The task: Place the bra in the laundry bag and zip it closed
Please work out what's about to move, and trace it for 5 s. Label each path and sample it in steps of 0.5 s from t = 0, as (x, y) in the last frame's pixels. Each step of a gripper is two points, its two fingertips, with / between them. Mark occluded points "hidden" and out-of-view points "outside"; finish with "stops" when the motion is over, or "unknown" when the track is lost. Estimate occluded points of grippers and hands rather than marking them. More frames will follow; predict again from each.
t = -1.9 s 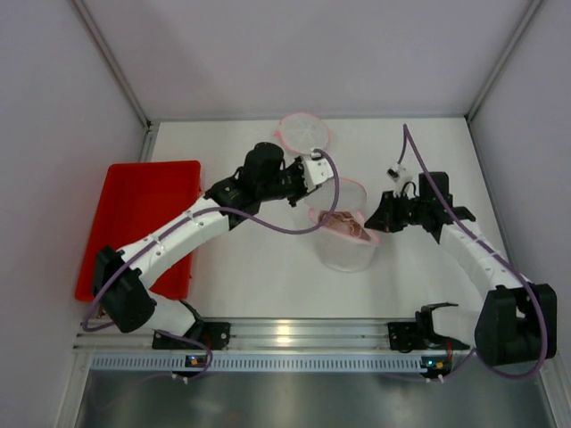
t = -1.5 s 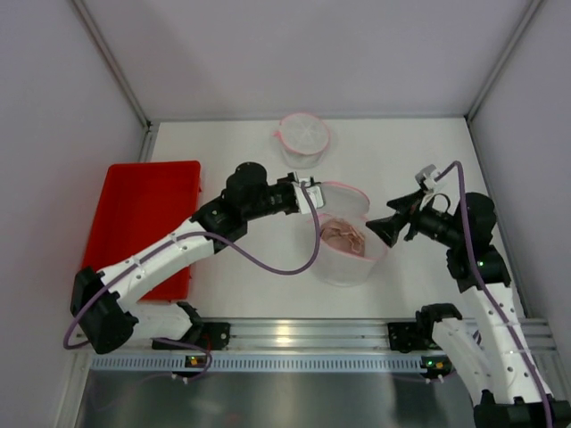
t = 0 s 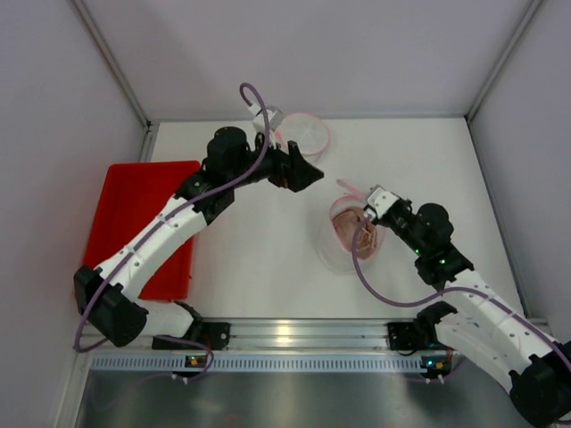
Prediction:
white mesh laundry bag with pink trim: (351, 232) (349, 233) (349, 232) (352, 230) (344, 240) (344, 242) (347, 245) (346, 244) (348, 243) (352, 243) (359, 242)
beige-pink bra: (355, 232) (354, 234) (354, 235) (356, 237) (350, 250) (347, 254) (348, 254) (347, 253) (349, 254) (352, 255) (357, 255)
robot's left gripper: (301, 164)/(323, 173) (323, 209)/(340, 190) (352, 203)/(352, 203) (350, 205)/(350, 205) (339, 235)/(339, 235) (341, 234)/(341, 234) (342, 241)/(342, 241) (342, 238)/(342, 238) (342, 237)/(342, 237) (347, 234)/(347, 234) (348, 229)/(348, 228)
robot's right gripper: (371, 189)/(371, 188) (359, 199)/(360, 199) (354, 214)/(365, 198) (372, 223)/(400, 194) (398, 198)/(419, 191) (382, 225)/(387, 229) (377, 232)/(376, 238) (376, 238)/(375, 236) (368, 228)/(374, 233) (369, 215)/(375, 214) (363, 234)/(363, 234)

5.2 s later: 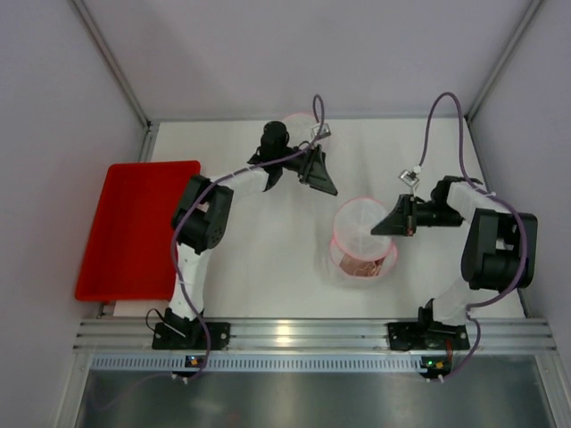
white mesh laundry bag with pink trim: (363, 242) (368, 247) (372, 226) (370, 229) (365, 229) (355, 227) (349, 229) stops
beige-pink bra: (361, 256) (368, 264) (375, 245) (372, 246) (371, 243) hidden hidden hidden hidden hidden hidden
robot's left gripper: (338, 193)/(336, 190) (318, 183)/(329, 177) (300, 244)/(315, 237) (347, 243)/(353, 240) (326, 209)/(326, 209) (309, 172)/(321, 180) (348, 222)/(343, 235) (369, 255)/(358, 263) (380, 237)/(372, 246) (367, 244)/(362, 249) (368, 237)/(362, 243)
robot's right gripper: (371, 231)/(371, 231) (377, 234)/(378, 234) (379, 206)/(379, 206) (376, 210)/(376, 210) (376, 214)/(376, 214) (360, 222)/(360, 222) (358, 221)/(358, 221) (354, 227)/(354, 228) stops

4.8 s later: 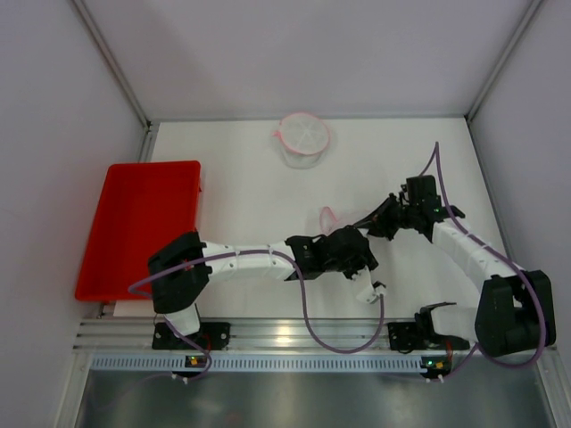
robot's left gripper: (367, 241)/(362, 246) (367, 237)/(363, 241) (369, 237)/(366, 240) (365, 237)/(364, 239) (359, 241)/(357, 242) (361, 239)/(356, 243) (367, 241)/(361, 244) (367, 251)/(358, 254) (374, 243)/(365, 247) (377, 246)/(368, 250) (376, 240)/(367, 245)

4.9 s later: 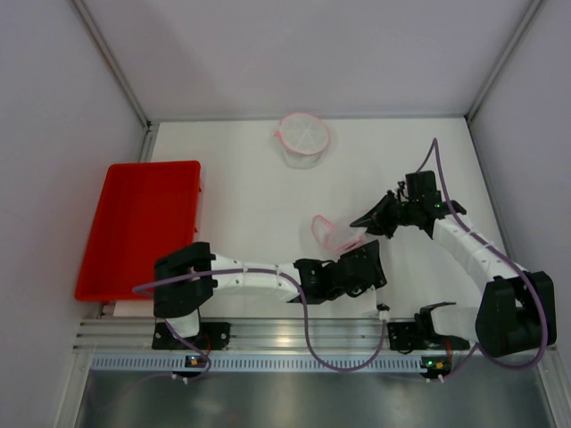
white mesh laundry bag with pink trim: (343, 239) (343, 239) (341, 241) (339, 238) (339, 235) (338, 234) (333, 231) (325, 223) (332, 226) (335, 228) (337, 221)
robot's left gripper: (377, 242)/(368, 247) (369, 240)/(369, 240) (362, 244)/(362, 244) (351, 250)/(351, 250) (352, 249)/(352, 249) (354, 249)/(354, 249) (341, 256)/(341, 256) (343, 259)/(342, 260) (311, 204)/(321, 218) (325, 214)/(331, 235) (320, 210)/(326, 232)
robot's right gripper: (352, 226)/(352, 226) (352, 226)/(353, 226) (352, 227)/(352, 227) (344, 212)/(355, 226) (351, 219)/(366, 234) (350, 238)/(350, 239) (346, 214)/(346, 214) (343, 215)/(354, 220) (350, 222)/(369, 236) (351, 228)/(365, 250) (349, 238)/(349, 238)

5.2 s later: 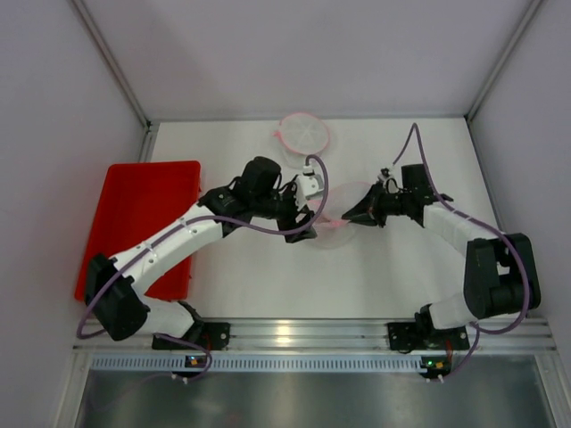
white mesh laundry bag with pink trim: (339, 215) (337, 199) (335, 196) (335, 196) (335, 193) (334, 196) (331, 199) (321, 212) (316, 220) stops
robot's left gripper: (310, 213)/(317, 236) (309, 228)/(313, 240) (314, 210)/(320, 224) (316, 216)/(322, 225) (322, 221)/(329, 222) (323, 217)/(327, 217) (320, 220)/(320, 220) (305, 225)/(305, 225) (305, 235)/(305, 235) stops
robot's right gripper: (343, 218)/(343, 219) (333, 209)/(333, 209) (329, 209)/(329, 209) (330, 206)/(330, 206) (330, 204)/(330, 204) (329, 205)/(329, 205) (329, 208)/(329, 208) (328, 216)/(331, 217) (366, 211)/(375, 200) (331, 247)/(332, 227) (317, 245)/(317, 228)

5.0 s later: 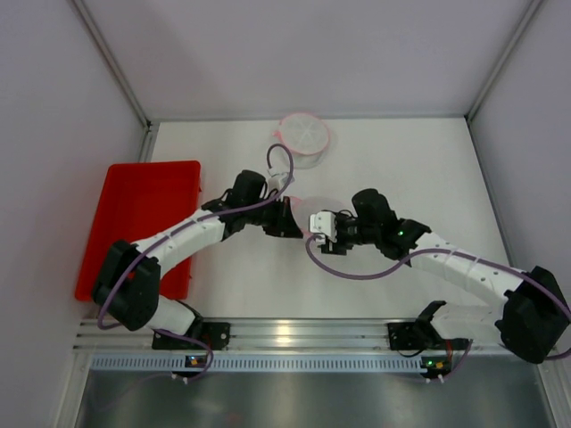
robot's left gripper: (302, 235)/(302, 235) (299, 233)/(299, 233) (288, 225)/(288, 225) (297, 226)/(297, 226) (297, 227)/(297, 227) (285, 220)/(285, 220) (296, 227)/(296, 227) (295, 226)/(295, 226) (289, 221)/(289, 221) (300, 230)/(300, 230) (294, 227)/(294, 227)
robot's right gripper: (317, 245)/(317, 228) (316, 230)/(316, 230) (334, 226)/(335, 210) (306, 237)/(305, 218) (311, 222)/(311, 221) (330, 222)/(331, 207) (301, 236)/(300, 217) (308, 225)/(308, 225) (333, 229)/(333, 214) (307, 241)/(306, 225) (314, 227)/(314, 227)

